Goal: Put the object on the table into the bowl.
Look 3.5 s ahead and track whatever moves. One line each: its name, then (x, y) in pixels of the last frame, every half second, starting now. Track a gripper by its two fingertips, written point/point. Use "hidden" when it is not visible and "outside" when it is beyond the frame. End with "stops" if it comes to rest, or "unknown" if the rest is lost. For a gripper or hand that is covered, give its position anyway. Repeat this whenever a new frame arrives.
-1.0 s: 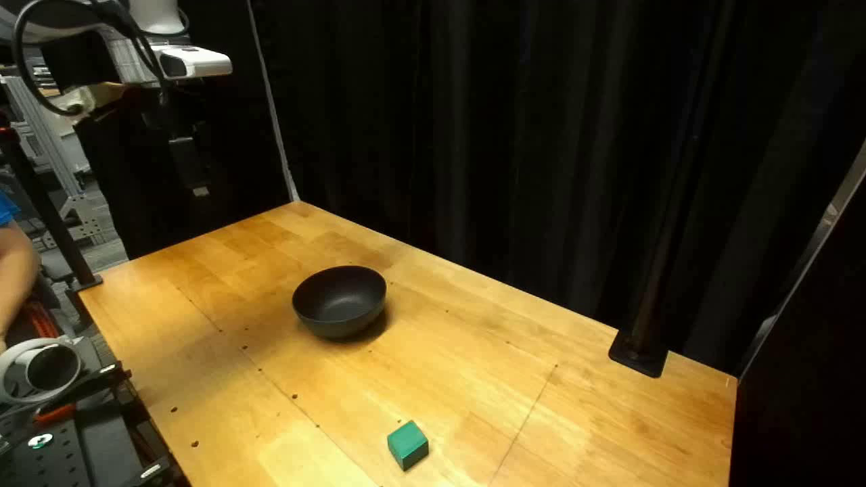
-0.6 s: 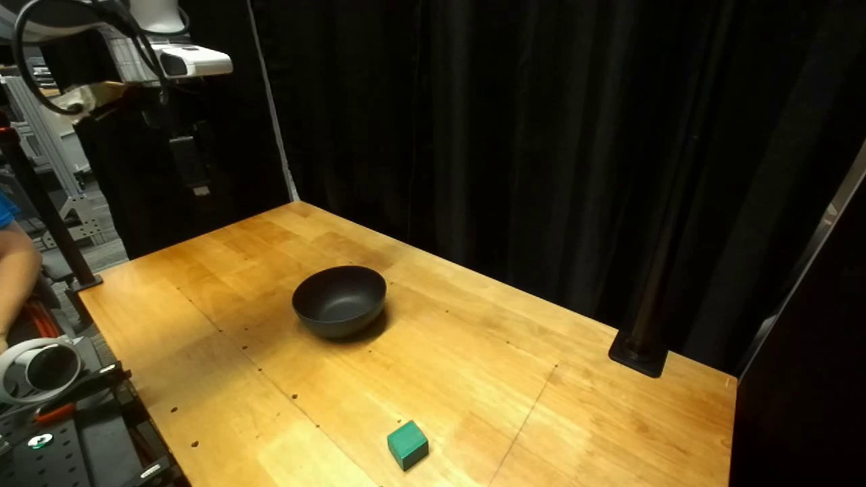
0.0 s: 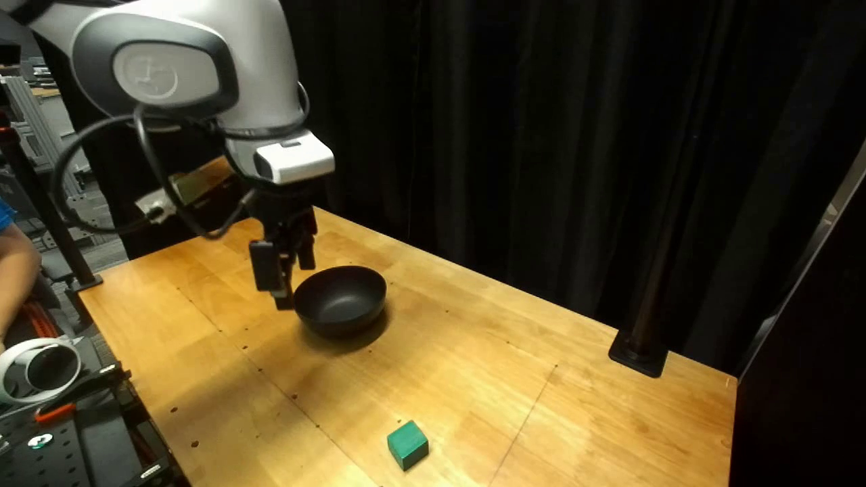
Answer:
green block: (407, 445) (407, 445) (410, 446) (417, 448) (425, 450) (407, 421) (374, 372) (340, 323)
gripper: (289, 308)/(308, 272) (351, 407)/(384, 360) (391, 433)/(429, 389) (366, 456)/(410, 413) (396, 456)/(419, 430) (401, 448)/(420, 425) (352, 334)/(365, 315) (310, 286)/(316, 269)

